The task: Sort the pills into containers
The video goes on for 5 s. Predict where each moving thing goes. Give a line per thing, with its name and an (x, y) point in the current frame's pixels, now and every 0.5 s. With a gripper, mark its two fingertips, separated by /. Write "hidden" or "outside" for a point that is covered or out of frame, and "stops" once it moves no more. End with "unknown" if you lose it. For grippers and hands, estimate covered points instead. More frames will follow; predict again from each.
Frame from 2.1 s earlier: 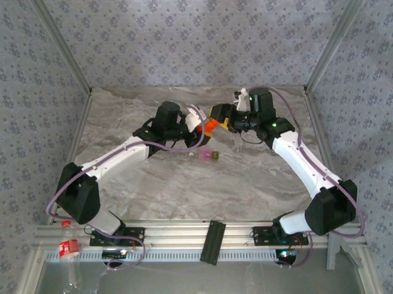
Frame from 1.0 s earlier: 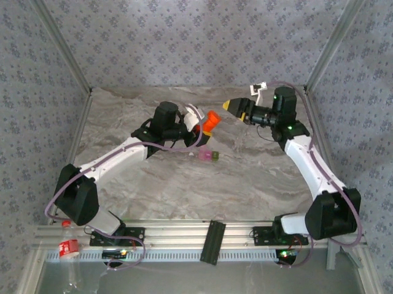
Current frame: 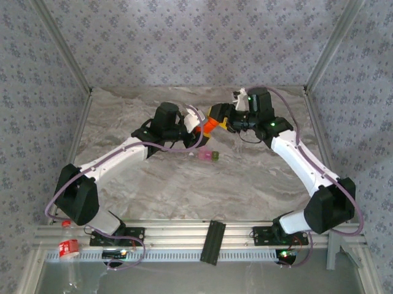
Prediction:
robot's right gripper: (208, 114)/(216, 121) (210, 117)/(215, 119) (223, 107)/(229, 114) (214, 110)/(222, 119) (209, 114)/(217, 121) (211, 117)/(215, 119) (221, 115)/(230, 115) (246, 109)/(267, 117) (243, 115)/(261, 124) (220, 114)/(230, 121) (211, 111)/(220, 117)

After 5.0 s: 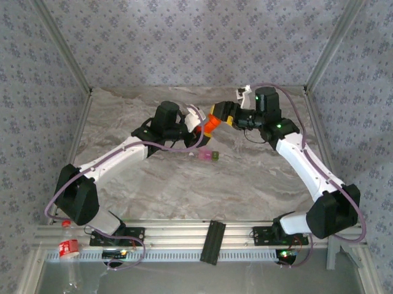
robot's right gripper: (211, 111)/(220, 117) (209, 114)/(215, 118) (212, 118)/(216, 117) (224, 108)/(232, 114) (213, 113)/(222, 122) (212, 116)/(217, 120) (214, 122)/(218, 122) (227, 110)/(235, 118) (215, 111)/(224, 120) (211, 116)/(216, 120) (213, 116)/(216, 118)

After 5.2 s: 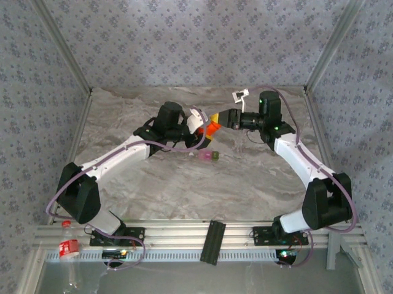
robot's right gripper: (213, 118)/(216, 118) (221, 110)/(229, 118) (215, 113)/(224, 123) (212, 115)/(218, 121) (214, 114)/(217, 117) (216, 112)/(221, 115) (224, 107)/(233, 118) (211, 110)/(221, 121) (211, 115)/(217, 121) (212, 115)/(217, 117) (214, 110)/(219, 111)

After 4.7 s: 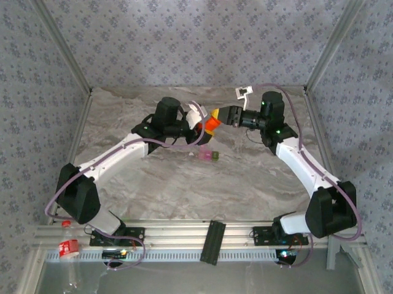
orange pill bottle: (208, 126) (208, 128) (208, 129) (208, 129) (208, 129) (208, 129) (202, 131) (200, 130) (198, 130) (196, 137) (194, 141)
orange bottle cap: (216, 118) (216, 119) (217, 120) (216, 120) (216, 120) (222, 117) (239, 132) (241, 149) (244, 160) stops
robot's left gripper: (209, 125)/(214, 134) (208, 126)/(213, 135) (206, 129)/(211, 138) (206, 129)/(211, 139) (206, 129)/(211, 138) (207, 129)/(212, 139) (202, 131)/(207, 140) (199, 129)/(205, 139) (198, 129)/(204, 139) (194, 134)/(200, 143) (191, 140)/(198, 149)
robot's right gripper: (213, 112)/(216, 113) (219, 104)/(225, 110) (215, 114)/(226, 125) (210, 115)/(219, 123) (214, 116)/(219, 120) (220, 114)/(223, 115) (236, 129)/(242, 132) (242, 156)/(250, 157) (238, 156)/(251, 160) (232, 141)/(248, 145) (239, 137)/(261, 140)

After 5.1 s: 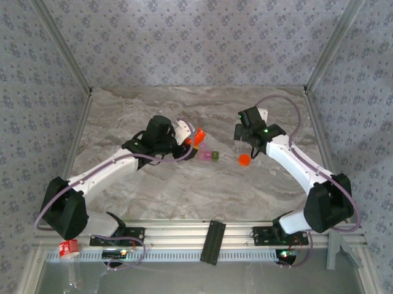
orange pill bottle: (194, 141) (192, 140) (192, 140) (191, 146) (190, 151) (189, 157) (192, 155) stops
robot's left gripper: (191, 140)/(197, 148) (189, 140)/(196, 148) (188, 141)/(194, 149) (186, 152)/(193, 159) (186, 158)/(193, 164) (187, 160)/(193, 167) stops
robot's right gripper: (243, 132)/(266, 135) (246, 139)/(268, 144) (228, 142)/(242, 146) (217, 148)/(230, 150) (216, 149)/(229, 150) (215, 150)/(229, 151) (215, 151)/(228, 152) (213, 152)/(230, 153) stops

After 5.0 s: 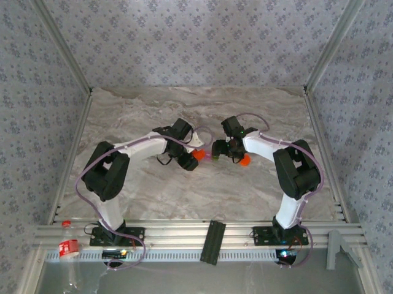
robot's left gripper: (188, 160)/(195, 166) (188, 159)/(194, 165) (188, 156)/(194, 164) (186, 157)/(193, 164) (185, 156)/(191, 163) (187, 155)/(193, 163) (188, 155)/(193, 164) (187, 154)/(192, 163) stops

